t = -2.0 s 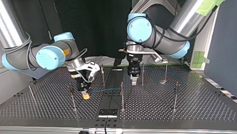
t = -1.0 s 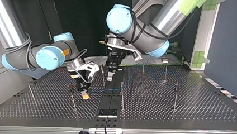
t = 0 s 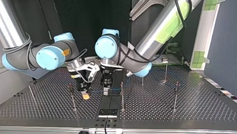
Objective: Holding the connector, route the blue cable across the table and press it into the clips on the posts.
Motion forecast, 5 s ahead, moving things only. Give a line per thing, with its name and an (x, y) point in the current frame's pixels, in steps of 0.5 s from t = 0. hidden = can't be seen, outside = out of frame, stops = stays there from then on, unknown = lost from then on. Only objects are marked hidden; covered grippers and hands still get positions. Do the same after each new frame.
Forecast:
thin blue cable with connector: (144, 75) (144, 75) (144, 76) (144, 75) (144, 74) (144, 73) (144, 72) (143, 71) stops
robot's left gripper: (106, 91) (111, 100) (111, 99) (108, 97) (109, 86) (112, 78) (113, 73) (114, 68) (116, 56) (113, 60) (112, 64)
robot's right gripper: (88, 93) (88, 93) (89, 93) (88, 93) (91, 87) (93, 77) (93, 69) (93, 66) (93, 62) (95, 60) (92, 62)

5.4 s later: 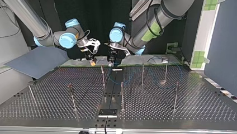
thin blue cable with connector: (141, 71) (140, 72) (139, 72) (139, 73) (138, 73) (137, 73) (136, 73) (135, 73) stops
robot's left gripper: (110, 66) (108, 67) (107, 69) (107, 72) (110, 74) (111, 76) (113, 74) (111, 68) (101, 61) (95, 58) (97, 60)
robot's right gripper: (94, 62) (92, 65) (90, 67) (88, 68) (84, 70) (81, 71) (80, 71) (78, 70) stops

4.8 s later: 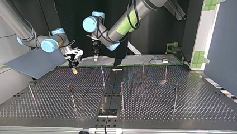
thin blue cable with connector: (134, 73) (134, 73) (134, 73) (134, 73) (134, 73) (134, 74) (133, 73) (133, 73) (131, 73) (128, 74) (125, 74)
robot's left gripper: (96, 59) (96, 62) (93, 68) (94, 70) (95, 70) (94, 73) (95, 73) (93, 72) (90, 69) (88, 70) (83, 79)
robot's right gripper: (77, 70) (77, 70) (77, 70) (76, 70) (77, 70) (76, 70) (75, 71) (74, 73) (69, 76) (64, 79) (57, 82)

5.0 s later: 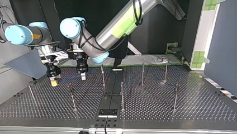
robot's left gripper: (83, 79) (84, 86) (86, 91) (85, 96) (85, 97) (82, 88) (84, 77) (85, 64) (80, 54) (86, 63) (95, 65)
robot's right gripper: (57, 82) (56, 86) (54, 87) stops

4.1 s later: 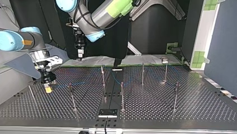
robot's left gripper: (81, 55) (88, 65) (96, 64) (106, 61) (113, 60) (118, 55) (123, 49) (127, 44) (131, 38) stops
robot's right gripper: (52, 88) (52, 88) (53, 88) (52, 88) (52, 88) (53, 88) (53, 88) (48, 88) stops

